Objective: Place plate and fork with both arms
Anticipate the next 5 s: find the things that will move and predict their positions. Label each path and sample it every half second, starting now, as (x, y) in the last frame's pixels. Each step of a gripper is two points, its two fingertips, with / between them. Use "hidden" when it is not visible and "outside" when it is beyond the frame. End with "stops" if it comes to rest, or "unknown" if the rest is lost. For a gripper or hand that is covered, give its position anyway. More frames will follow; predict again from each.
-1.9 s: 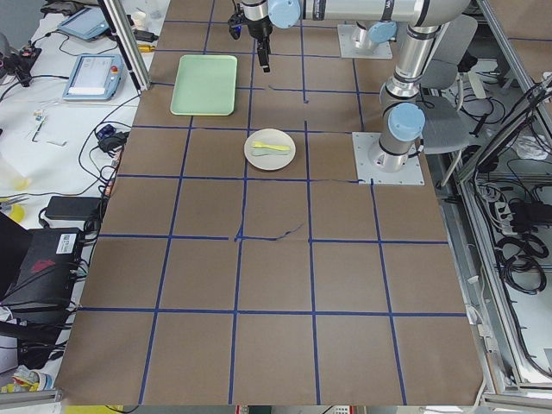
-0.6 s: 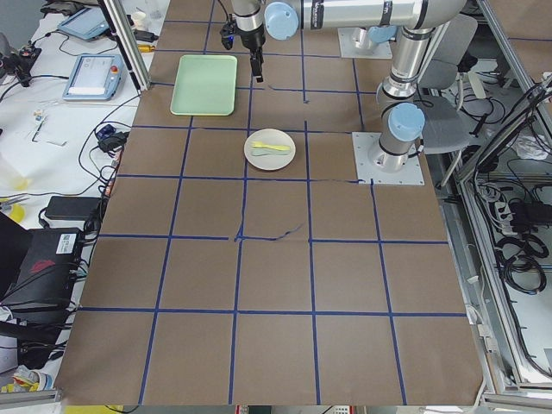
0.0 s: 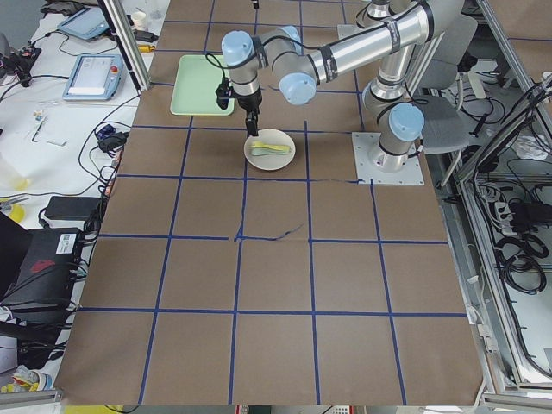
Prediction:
white round plate: (270, 149) (270, 149) (270, 149) (270, 149) (261, 143) (252, 137) (233, 114) (210, 84) (205, 81) stops
yellow plastic fork: (271, 147) (271, 147) (271, 147) (271, 147) (262, 141) (253, 136) hidden hidden hidden hidden hidden
pale green spoon: (269, 154) (269, 154) (269, 154) (269, 154) (261, 148) (252, 142) hidden hidden hidden hidden hidden
robot's left gripper: (256, 135)/(257, 115) (268, 172)/(269, 150) (277, 177)/(277, 158) (276, 180)/(277, 164) (273, 172)/(274, 169) (259, 160)/(259, 159) (237, 133)/(236, 132) (213, 99)/(212, 97) (207, 93)/(207, 92) (210, 95)/(209, 94) (211, 97)/(209, 90)
robot's right gripper: (256, 8)/outside (256, 14)/(257, 1) (257, 16)/(258, 3) (259, 18)/(260, 5) stops

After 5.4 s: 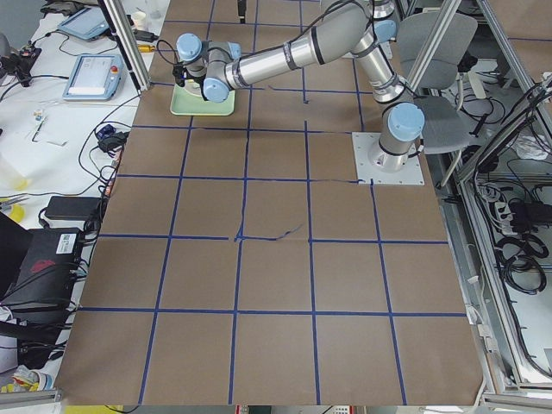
yellow plastic fork: (206, 80) (206, 80) (206, 80) (206, 80) (206, 80) (206, 80) (206, 80) (206, 80) (206, 80) (204, 70) (201, 59)
robot's left gripper: (209, 97)/(205, 79) (219, 100)/(221, 82) (233, 99)/(237, 82) (240, 101)/(243, 84) (242, 104)/(245, 87) stops
robot's right gripper: (242, 23)/(243, 11) (219, 36)/(221, 26) (211, 58)/(211, 52) (209, 69)/(209, 65) (210, 76)/(210, 72) (209, 80)/(209, 76) (209, 81)/(209, 77) (209, 81)/(209, 79) (210, 82)/(210, 78) (208, 78)/(208, 77) (204, 60)/(204, 59)

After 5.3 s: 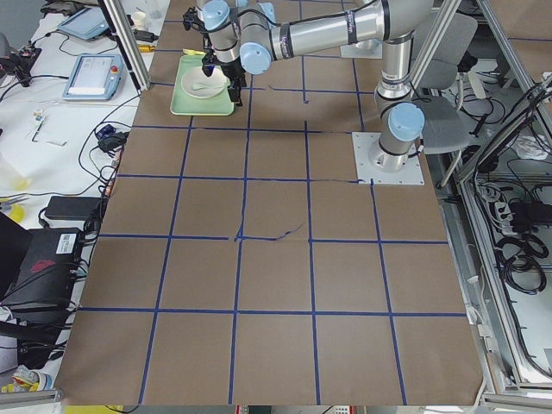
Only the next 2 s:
yellow plastic fork: (200, 53) (204, 56) (207, 60) stops
robot's left gripper: (240, 106)/(244, 88) (241, 106)/(244, 88) (239, 103)/(243, 85) (240, 98)/(243, 81) (242, 94)/(243, 77)
robot's right gripper: (207, 57)/(207, 56) (212, 61)/(213, 56) (213, 53)/(215, 40) (234, 23)/(235, 9) (252, 3)/outside

